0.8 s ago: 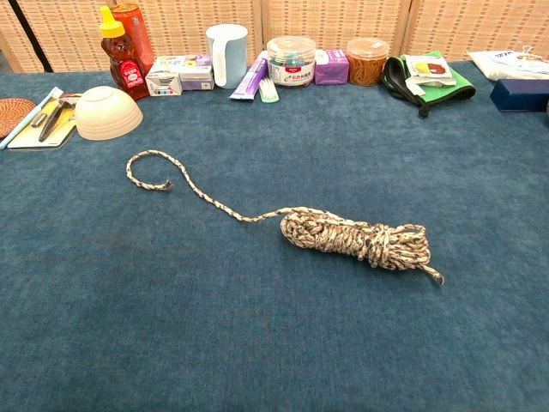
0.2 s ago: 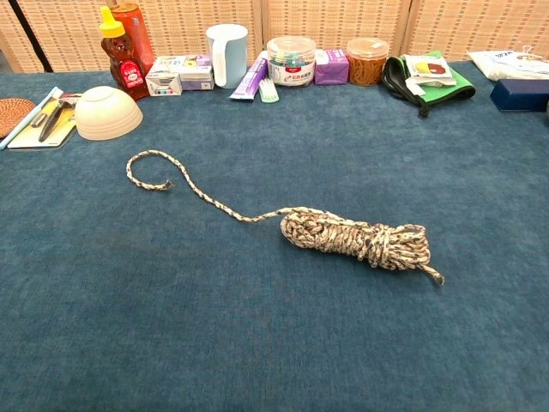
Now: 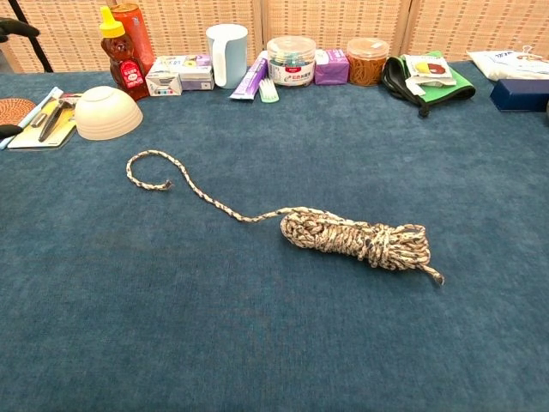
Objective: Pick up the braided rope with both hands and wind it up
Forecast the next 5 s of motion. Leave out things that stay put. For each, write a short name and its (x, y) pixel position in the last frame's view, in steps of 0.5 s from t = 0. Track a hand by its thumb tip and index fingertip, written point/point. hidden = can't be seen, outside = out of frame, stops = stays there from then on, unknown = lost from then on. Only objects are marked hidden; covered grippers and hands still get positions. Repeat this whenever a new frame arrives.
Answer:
left robot hand: (21, 130)/(39, 33) (94, 140)/(114, 79) (143, 152)/(160, 118) (167, 161)/(178, 142) (175, 163)/(182, 152) (176, 162)/(178, 157) (175, 153)/(177, 148) (173, 130)/(175, 124) (173, 85)/(174, 79) (180, 60)/(182, 54) (186, 52)/(188, 47)
right robot hand: outside outside outside outside outside outside outside outside outside (490, 233)/(419, 130) (438, 263)/(373, 161)

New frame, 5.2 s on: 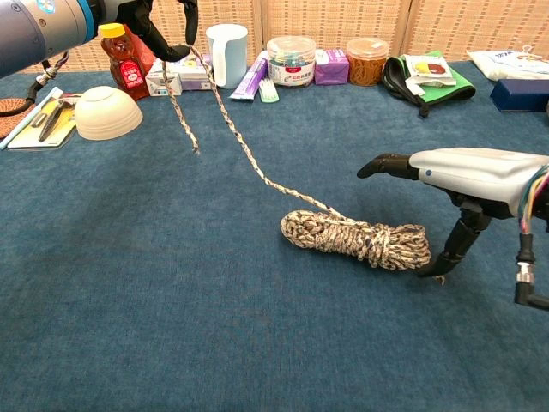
braided rope bundle: (335, 222) (335, 221) (333, 217) (326, 218) (314, 205) (280, 154) (287, 86) (303, 82) (303, 108) (297, 133) (274, 148)
left robot hand: (189, 49)/(190, 44) (191, 43)/(193, 38) (196, 39)/(197, 33) (206, 28)/(208, 22) (205, 24)/(206, 18) (220, 52)/(221, 46) (221, 78)/(224, 71) (218, 74)/(221, 68) outside outside outside
right robot hand: (418, 274)/(359, 175) (386, 272)/(350, 197) (383, 254)/(365, 215) (371, 252)/(353, 215) (357, 243)/(340, 199) (317, 196)/(311, 139) (309, 114)/(321, 72) (325, 96)/(341, 62) (327, 131)/(337, 98) (321, 166)/(325, 131) (302, 185)/(303, 145)

